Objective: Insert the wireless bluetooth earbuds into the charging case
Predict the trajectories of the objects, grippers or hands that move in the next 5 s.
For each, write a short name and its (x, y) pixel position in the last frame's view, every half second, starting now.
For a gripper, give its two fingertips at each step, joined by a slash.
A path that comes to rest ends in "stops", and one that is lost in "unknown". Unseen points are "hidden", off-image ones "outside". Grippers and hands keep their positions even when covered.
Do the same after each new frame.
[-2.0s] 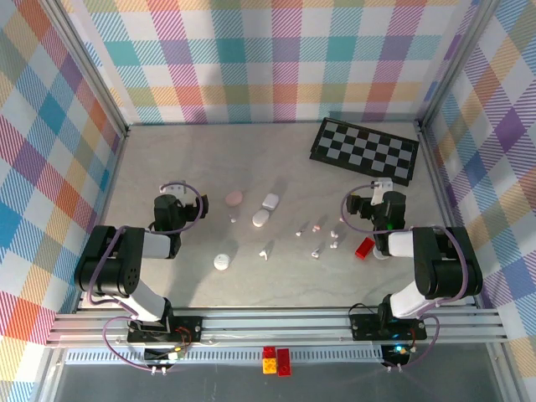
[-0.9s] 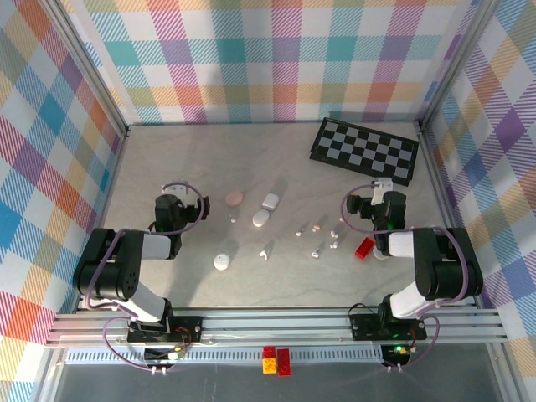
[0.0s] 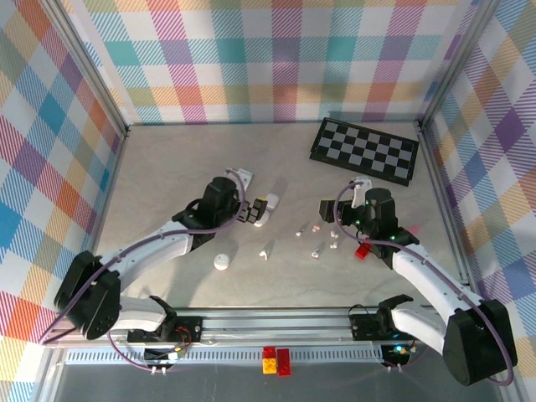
white oval charging case: (260, 218) hidden hidden hidden hidden hidden (281, 214) (281, 215) (282, 215) (282, 215) (292, 199)
robot's left gripper: (234, 187)/(261, 200) (250, 207)/(272, 219) (252, 218)/(268, 228) (253, 220)/(265, 228) (256, 221)/(264, 227) (265, 214)/(271, 222) (277, 215)/(281, 224) (279, 216)/(282, 226) (278, 216)/(281, 226) (277, 216)/(280, 227) (274, 196)/(288, 221)
robot's right gripper: (324, 201)/(350, 199) (317, 213)/(341, 213) (313, 217)/(337, 217) (313, 217)/(338, 219) (311, 216)/(335, 222) (297, 211)/(313, 221) (289, 212)/(297, 219) (281, 216)/(287, 221) (282, 215)/(287, 219) (283, 216)/(286, 218) (298, 198)/(299, 201)

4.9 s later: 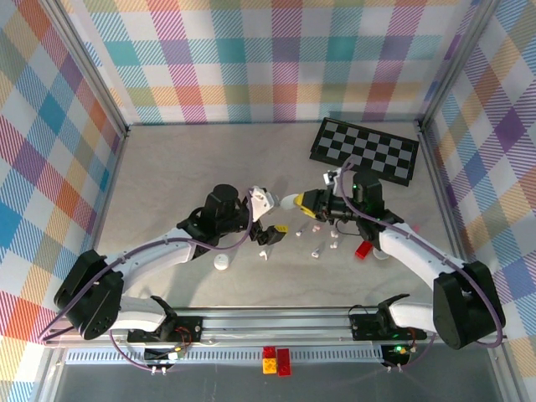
white oval charging case: (291, 202) (296, 188) (296, 182) (296, 181) (296, 182) (296, 187) (296, 192) (296, 200) stops
robot's left gripper: (275, 201)/(287, 226) (281, 185)/(292, 211) (293, 179)/(298, 197) (298, 178)/(301, 193) (298, 178)/(301, 193) (299, 180)/(301, 192) (299, 186)/(301, 197) (298, 201)/(299, 211) (298, 205)/(298, 215) stops
robot's right gripper: (295, 202)/(297, 205) (303, 188)/(302, 191) (304, 181)/(302, 184) (303, 180)/(301, 184) (303, 181)/(301, 184) (303, 182)/(301, 185) (311, 181)/(308, 193) (312, 199)/(329, 187) (299, 211)/(319, 189) (301, 200)/(324, 181) (308, 193)/(333, 176)

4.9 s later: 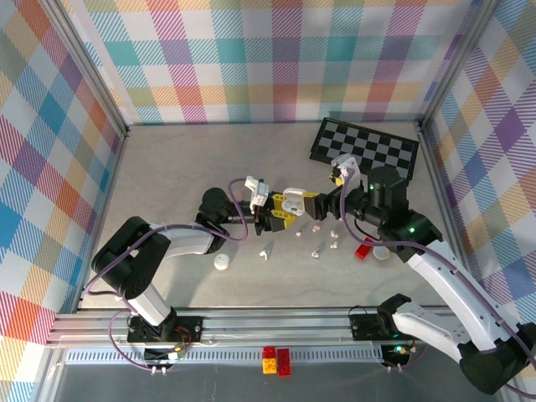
white oval charging case: (294, 203) (292, 202) (277, 188) (262, 174) (250, 163) stops
robot's left gripper: (296, 206)/(296, 216) (293, 205)/(293, 215) (282, 195)/(283, 205) (260, 173)/(263, 182) (251, 166)/(255, 174) stops
robot's right gripper: (304, 195)/(329, 178) (349, 186)/(373, 191) (338, 216)/(360, 226) (324, 233)/(351, 231) (330, 235)/(343, 231) (331, 235)/(339, 232) (329, 235)/(337, 232) (332, 235)/(338, 233) (333, 235)/(339, 233) (333, 235)/(338, 233) (324, 223)/(329, 223)

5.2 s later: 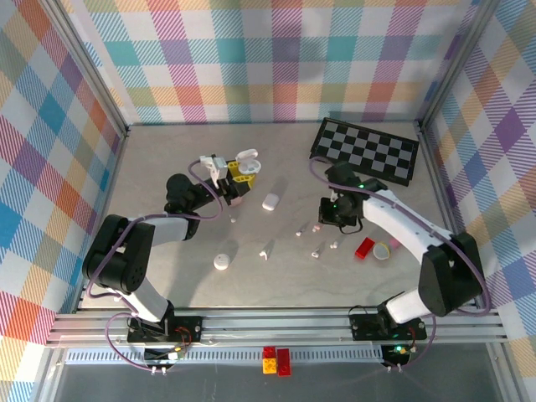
white oval charging case: (249, 162) (269, 170) (284, 177) (296, 187) (298, 185) (298, 184) (299, 184) (300, 184) (300, 183) (300, 179) (297, 177)
white earbud: hidden (308, 211) (302, 203) (294, 192) (293, 190) (293, 189) (294, 188) (295, 188) (295, 186) (294, 183) (292, 182)
robot's left gripper: (250, 166)/(255, 175) (271, 173)/(274, 182) (284, 179)/(288, 189) (297, 189)/(300, 199) (298, 185)/(301, 195) (299, 186)/(302, 196) (300, 186)/(303, 196) (300, 186)/(303, 196) (301, 184)/(304, 194) (300, 181)/(303, 191) (296, 178)/(300, 187)
robot's right gripper: (323, 220)/(328, 221) (310, 207)/(313, 209) (302, 199)/(305, 201) (293, 186)/(296, 188) (294, 188)/(297, 189) (294, 187)/(298, 189) (294, 185)/(298, 187) (292, 184)/(297, 186) (294, 182)/(300, 185) (310, 188)/(320, 191) (339, 225)/(350, 231)

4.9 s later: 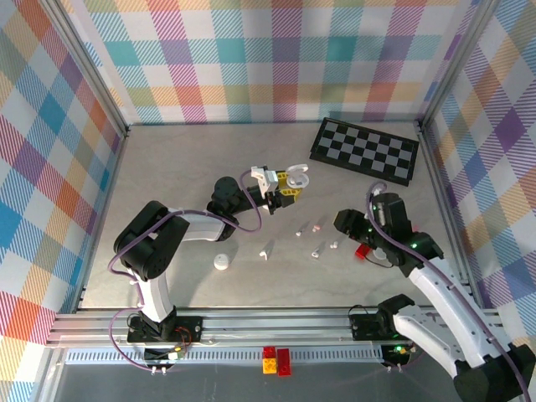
white oval charging case: (297, 177) (295, 176) (295, 176) (295, 176) (295, 177) (292, 179) (291, 184) (291, 187) stops
white earbud: (292, 182) (290, 181) (290, 181) (290, 181) (290, 182) (287, 184) (286, 188) (286, 191) stops
robot's left gripper: (297, 178)/(300, 188) (295, 178)/(299, 187) (295, 177)/(298, 187) (294, 178)/(298, 187) (294, 178)/(298, 188) (291, 180)/(295, 190) (289, 186)/(293, 195) (290, 191)/(293, 200) stops
robot's right gripper: (337, 219)/(349, 224) (335, 236)/(344, 242) (331, 240)/(339, 246) (329, 240)/(335, 245) (330, 240)/(334, 243) (333, 230)/(337, 232) (314, 206)/(319, 205) (302, 190)/(307, 188) (298, 189)/(302, 186) (296, 192)/(301, 190) (295, 194)/(301, 190)

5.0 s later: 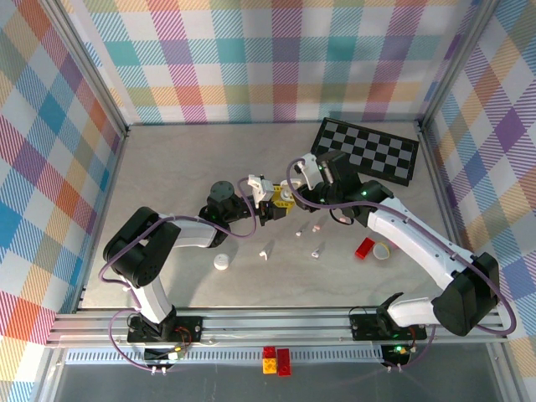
white oval charging case: (291, 191) (290, 188) (289, 188) (289, 188) (288, 185) (288, 182) (287, 180) (292, 184) (301, 192) (308, 200) (311, 204)
robot's left gripper: (290, 193)/(293, 202) (289, 190)/(292, 199) (289, 190)/(292, 199) (289, 189)/(292, 198) (288, 185)/(291, 194) (288, 181)/(291, 189) (288, 178)/(291, 187) (286, 174)/(292, 192) (262, 179)/(279, 202) (232, 197)/(258, 205) (233, 202)/(260, 207)
robot's right gripper: (295, 194)/(302, 190) (294, 192)/(309, 183) (286, 162)/(304, 158) (288, 172)/(307, 169) (294, 173)/(311, 174) (291, 182)/(298, 192) (287, 175)/(290, 184) (288, 178)/(289, 182) (307, 183)/(310, 187) (307, 198)/(311, 202) (311, 194)/(324, 203)

